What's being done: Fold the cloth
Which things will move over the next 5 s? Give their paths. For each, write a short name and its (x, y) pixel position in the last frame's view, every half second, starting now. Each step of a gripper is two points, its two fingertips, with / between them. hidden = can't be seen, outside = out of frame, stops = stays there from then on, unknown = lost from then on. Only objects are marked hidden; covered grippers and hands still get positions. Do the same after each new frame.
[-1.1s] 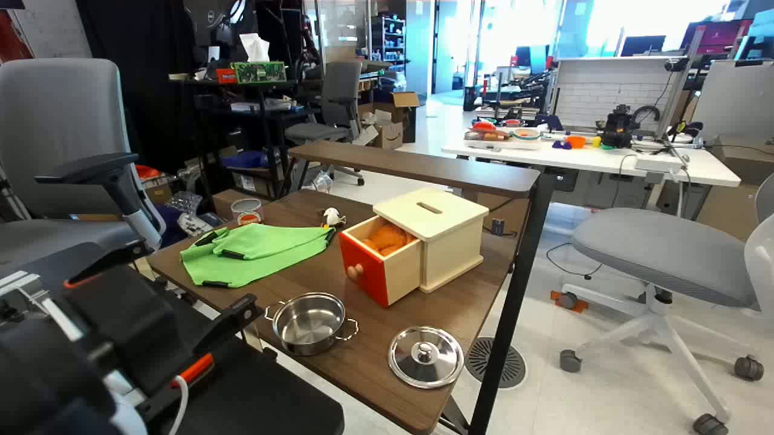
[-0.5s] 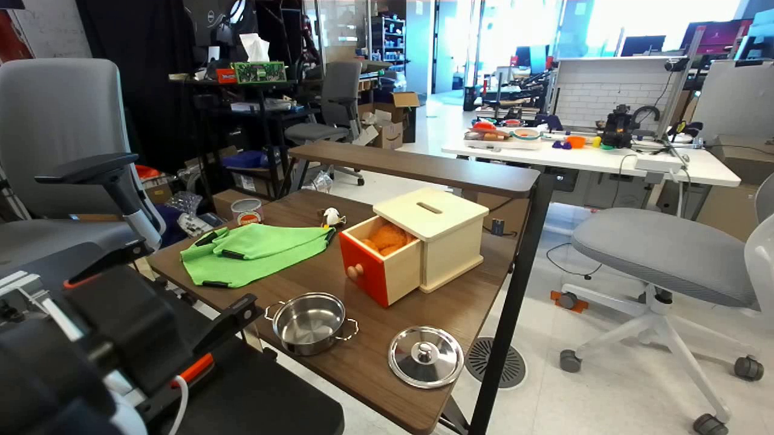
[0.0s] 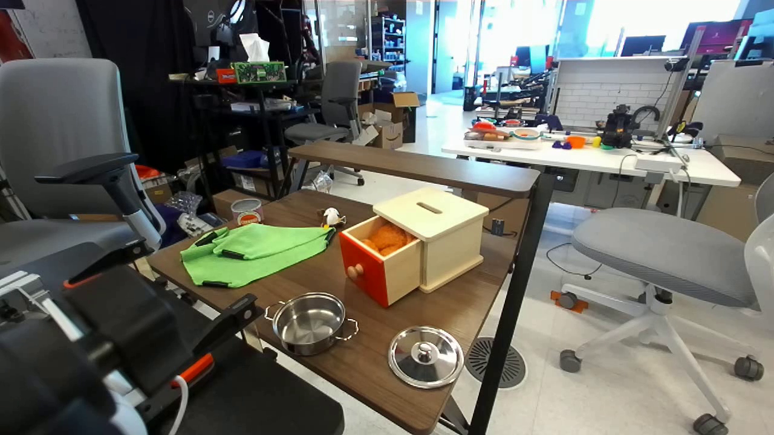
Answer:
gripper: outside outside outside outside outside (183, 42)/(138, 63) (246, 141)/(200, 145) (299, 178)/(256, 177) (324, 196)/(284, 196) (328, 219)/(291, 220) (338, 232)/(303, 233)

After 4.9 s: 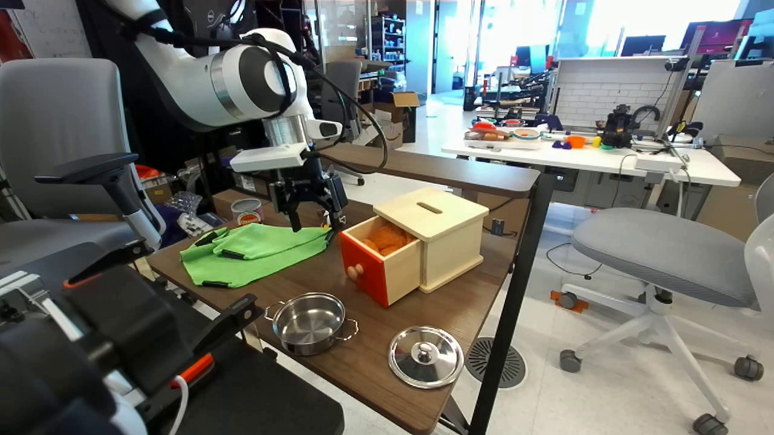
green cloth: (252, 253) (254, 253) (257, 253) (260, 253) (273, 248) (289, 245) (301, 245) (291, 253) (283, 256) stops
gripper: (336, 229)/(300, 231) (344, 236)/(310, 237) (340, 242)/(326, 242) (335, 238)/(334, 238) (332, 204)/(331, 204) (317, 155)/(315, 155) (278, 197)/(277, 197) (251, 253)/(250, 253) (248, 270)/(237, 272) (276, 241)/(241, 248) (271, 187)/(226, 197)

